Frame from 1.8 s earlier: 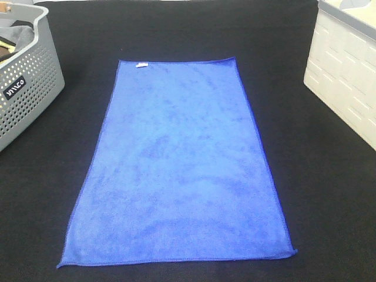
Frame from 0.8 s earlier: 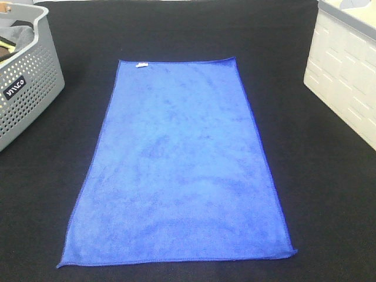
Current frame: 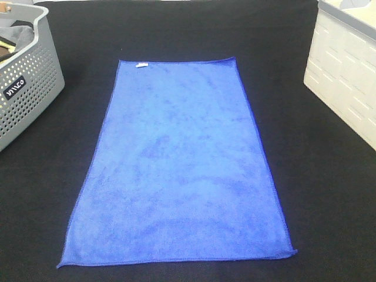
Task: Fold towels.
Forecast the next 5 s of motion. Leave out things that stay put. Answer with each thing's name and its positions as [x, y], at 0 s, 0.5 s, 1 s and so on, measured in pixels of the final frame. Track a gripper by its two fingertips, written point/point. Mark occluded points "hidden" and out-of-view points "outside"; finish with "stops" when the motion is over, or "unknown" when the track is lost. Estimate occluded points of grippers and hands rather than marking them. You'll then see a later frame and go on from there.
left gripper: outside outside outside outside outside outside [24, 195]/[1, 214] [56, 204]/[16, 222] [78, 211]/[43, 227] [99, 217]/[70, 230] [104, 221]/[91, 227]
right gripper: outside outside outside outside outside outside [320, 184]/[360, 198] [288, 186]/[331, 202] [269, 195]/[307, 213] [253, 205]/[284, 222] [251, 219]/[267, 224]

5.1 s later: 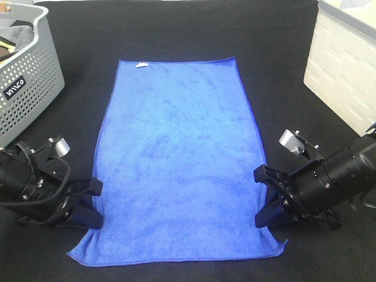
blue towel: [178, 169] [178, 181] [179, 190] [178, 166] [177, 140] [178, 126] [179, 113] stops
left gripper: [102, 223]/[94, 227] [81, 253]/[75, 257] [68, 269]/[63, 273] [79, 208]/[75, 213] [97, 138]/[93, 141] [114, 98]/[110, 100] [122, 71]/[119, 73] [125, 66]/[115, 70] [132, 79]/[105, 82] [133, 103]/[103, 108] [118, 121]/[87, 129]
right gripper: [256, 221]/[264, 224] [278, 252]/[285, 255] [291, 268]/[297, 271] [277, 204]/[283, 207] [255, 129]/[260, 131] [241, 95]/[246, 96] [240, 76]/[245, 77] [239, 78]/[247, 80] [233, 86]/[257, 90] [232, 100]/[261, 107] [238, 116]/[269, 125]

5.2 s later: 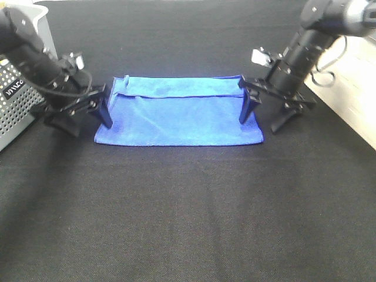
blue towel: [179, 112] [179, 112] [179, 112] [180, 113] [178, 123] [174, 140] [173, 136] [173, 123] stops
left gripper: [110, 127]/[78, 136] [115, 124]/[83, 133] [123, 123]/[95, 129] [122, 131]/[106, 132] [108, 149]/[102, 148] [92, 169]/[86, 168] [92, 150]/[87, 150] [103, 116]/[97, 116] [111, 115]/[96, 117] [118, 118]/[90, 123] [121, 121]/[86, 129]
right gripper: [241, 123]/[273, 132] [242, 125]/[274, 133] [238, 123]/[264, 129] [240, 128]/[256, 127] [249, 138]/[256, 136] [255, 153]/[262, 151] [255, 141]/[261, 139] [247, 113]/[253, 112] [241, 112]/[255, 111] [236, 114]/[261, 119] [232, 115]/[265, 126]

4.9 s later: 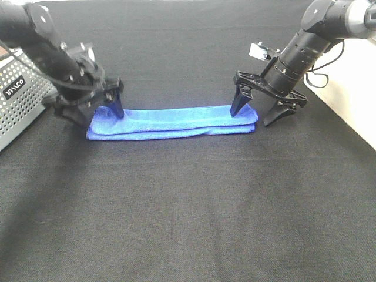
blue towel: [172, 123] [172, 123] [168, 123] [159, 121] [153, 113] [173, 116] [178, 117] [179, 118] stops
left gripper: [122, 118]/[86, 126] [119, 127]/[86, 132] [109, 122]/[92, 122] [99, 110]/[91, 110] [116, 73]/[109, 73] [178, 88]/[165, 91] [203, 77]/[176, 89] [177, 47]/[146, 65] [132, 39]/[101, 54] [132, 41]/[101, 56] [113, 33]/[77, 42]
right gripper: [232, 115]/[265, 126] [232, 115]/[266, 125] [233, 115]/[266, 124] [234, 110]/[267, 120] [236, 94]/[271, 106] [240, 78]/[277, 90] [239, 79]/[276, 92] [209, 76]/[243, 94] [161, 82]/[190, 103] [184, 94]/[213, 110] [211, 88]/[245, 99]

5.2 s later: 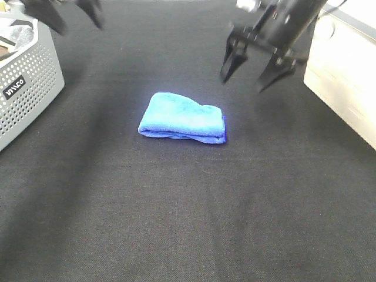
right gripper: [223, 82]/[259, 91] [254, 49]/[295, 55] [325, 87]/[358, 99] outside outside outside outside outside outside outside outside

